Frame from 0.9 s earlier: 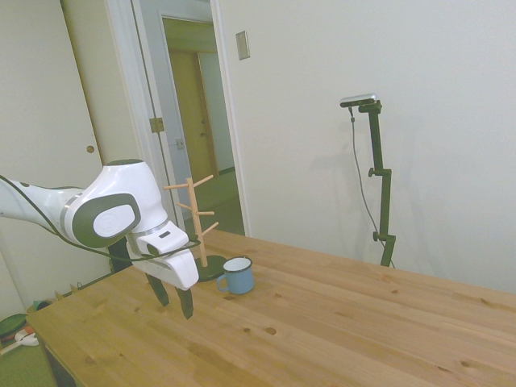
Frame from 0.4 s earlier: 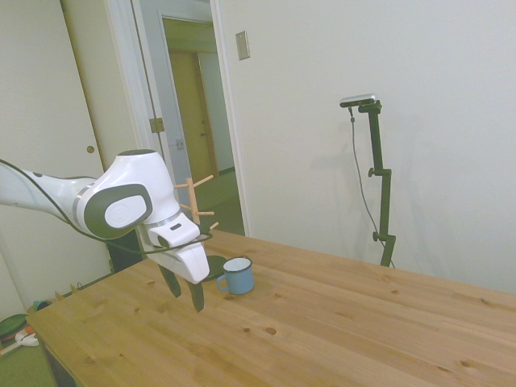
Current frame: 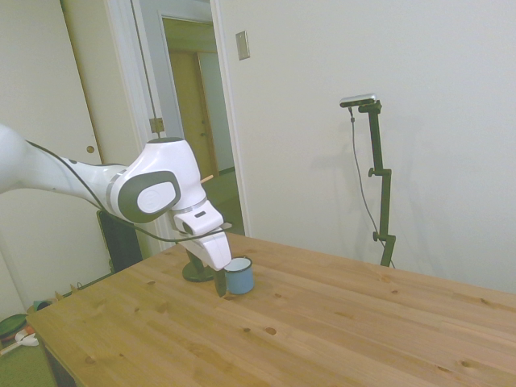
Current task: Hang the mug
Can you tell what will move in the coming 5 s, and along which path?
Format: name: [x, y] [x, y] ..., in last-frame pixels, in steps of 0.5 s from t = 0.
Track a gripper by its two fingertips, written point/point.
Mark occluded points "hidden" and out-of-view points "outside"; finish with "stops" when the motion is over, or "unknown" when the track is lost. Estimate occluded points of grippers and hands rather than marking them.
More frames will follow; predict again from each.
blue enamel mug: [237, 276] [237, 276] [237, 276] [237, 276] [237, 276] [237, 276] [237, 276] [237, 277] [237, 276] [238, 263] [237, 231]
gripper: [225, 289]/[208, 275] [245, 275]/[230, 261] [243, 271]/[231, 258] [248, 276]/[236, 262] [250, 279]/[240, 266] [250, 282]/[239, 270] [247, 281]/[239, 273] [246, 280]/[242, 277] [245, 280]/[245, 280] [247, 264]/[247, 264] [247, 230]/[247, 230]

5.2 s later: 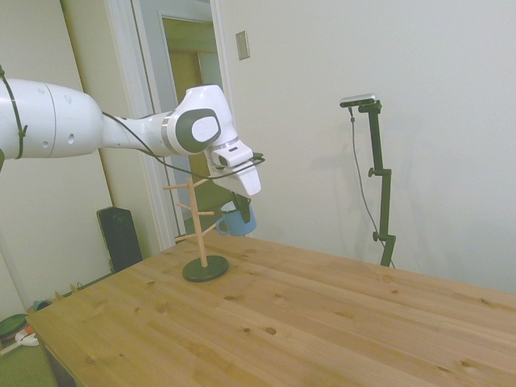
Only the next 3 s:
blue enamel mug: [237, 219] [237, 202] [237, 202] [230, 203] [222, 204] [221, 206] [213, 222]
gripper: [246, 220]/[246, 220] [246, 203]/[246, 203] [243, 202]/[243, 202] [237, 202]/[237, 202] [230, 203]/[230, 203] stops

